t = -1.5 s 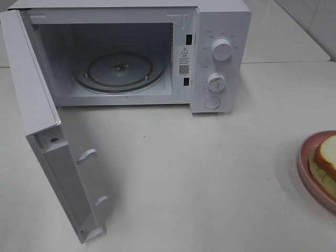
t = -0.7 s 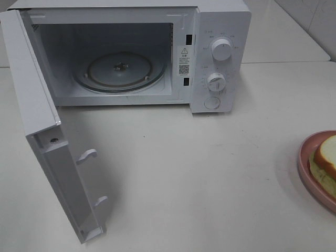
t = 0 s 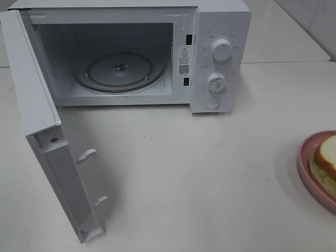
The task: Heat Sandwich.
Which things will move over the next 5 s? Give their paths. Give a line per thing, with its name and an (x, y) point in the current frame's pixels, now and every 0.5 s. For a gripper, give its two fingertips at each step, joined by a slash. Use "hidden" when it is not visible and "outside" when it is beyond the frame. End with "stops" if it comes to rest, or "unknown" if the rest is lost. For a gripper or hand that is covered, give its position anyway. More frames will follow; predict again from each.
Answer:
white microwave door: (48, 123) (48, 123) (48, 123) (48, 123) (48, 123) (48, 123) (59, 118) (80, 104) (101, 84) (106, 69) (106, 64)
black gripper: outside outside outside outside outside outside outside (58, 124)/(54, 87) (103, 106)/(92, 75) (146, 82)/(127, 56) (174, 73)/(153, 50)

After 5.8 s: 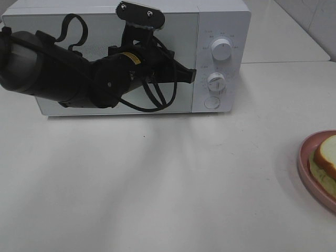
black gripper: (195, 76)/(173, 55) (185, 65)/(163, 49) (183, 98)/(178, 83) (140, 151)/(136, 123) (55, 129)/(46, 91) outside outside outside outside outside outside

